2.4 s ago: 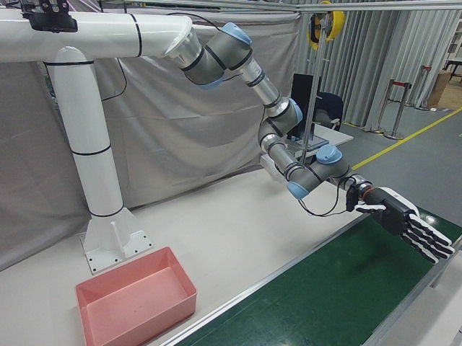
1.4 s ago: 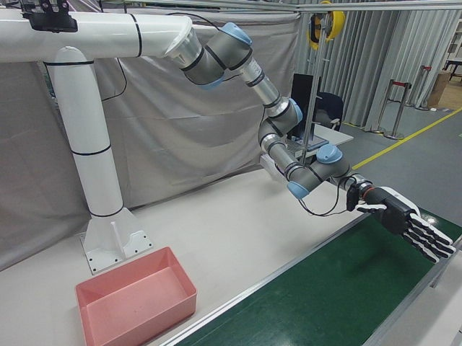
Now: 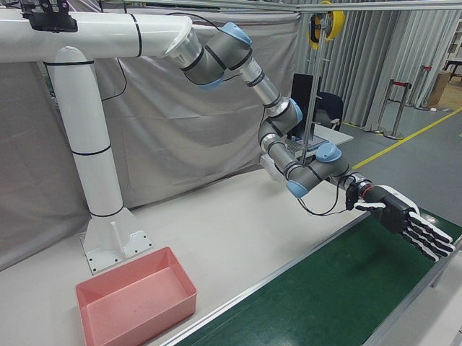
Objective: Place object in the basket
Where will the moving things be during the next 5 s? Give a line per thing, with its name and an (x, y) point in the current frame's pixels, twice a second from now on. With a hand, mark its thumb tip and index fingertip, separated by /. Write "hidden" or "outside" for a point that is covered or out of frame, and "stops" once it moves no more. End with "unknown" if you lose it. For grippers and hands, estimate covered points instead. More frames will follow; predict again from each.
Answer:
five-fingered robot hand: (354, 205)/(437, 260) (357, 210)/(437, 261) (358, 214)/(437, 262) (360, 219)/(436, 262) (361, 221)/(436, 263) (361, 221)/(436, 263) (361, 220)/(437, 263) (360, 216)/(437, 263) (359, 214)/(436, 263) (359, 213)/(436, 262) (361, 210)/(434, 255)

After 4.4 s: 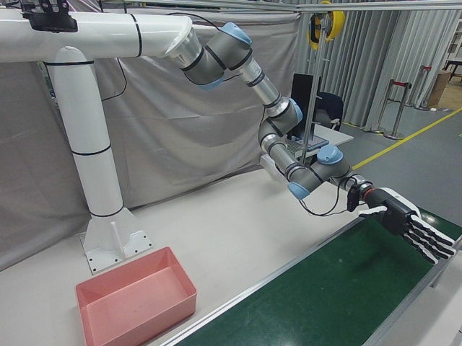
five-fingered robot hand: (359, 214)/(436, 263) (360, 211)/(435, 257) (361, 210)/(434, 253) (362, 209)/(435, 253) (362, 209)/(435, 252) (362, 207)/(436, 251) stops

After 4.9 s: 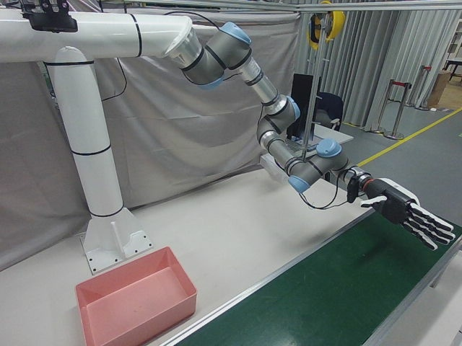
tea bottle with yellow cap: hidden hidden (186, 343) (198, 340) (209, 337) (221, 334) (231, 330) (241, 327) (249, 324) (258, 321) (267, 318)
five-fingered robot hand: (361, 205)/(436, 249) (361, 204)/(436, 248) (360, 203)/(437, 248) (360, 203)/(436, 248) (360, 202)/(436, 247) (358, 202)/(435, 248) (353, 203)/(430, 250) (339, 213)/(418, 265) (322, 226)/(404, 285) (306, 238)/(390, 306) (296, 247)/(381, 314)

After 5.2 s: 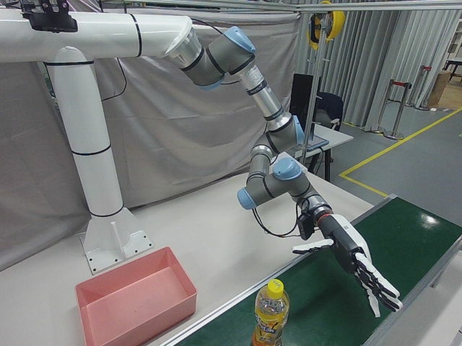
tea bottle with yellow cap: (271, 316) (278, 313) (285, 309) (291, 304) (285, 295) (266, 280) (248, 266) (179, 257) (137, 268) (120, 299) (104, 330)
five-fingered robot hand: (292, 251)/(378, 316) (274, 259)/(359, 331) (256, 267)/(340, 345) (256, 270)/(337, 345) (250, 270)/(315, 333) (239, 266)/(276, 308) (227, 262)/(236, 283) (163, 246)/(166, 275) (122, 234)/(119, 275) (105, 225)/(95, 284) (87, 217)/(71, 293)

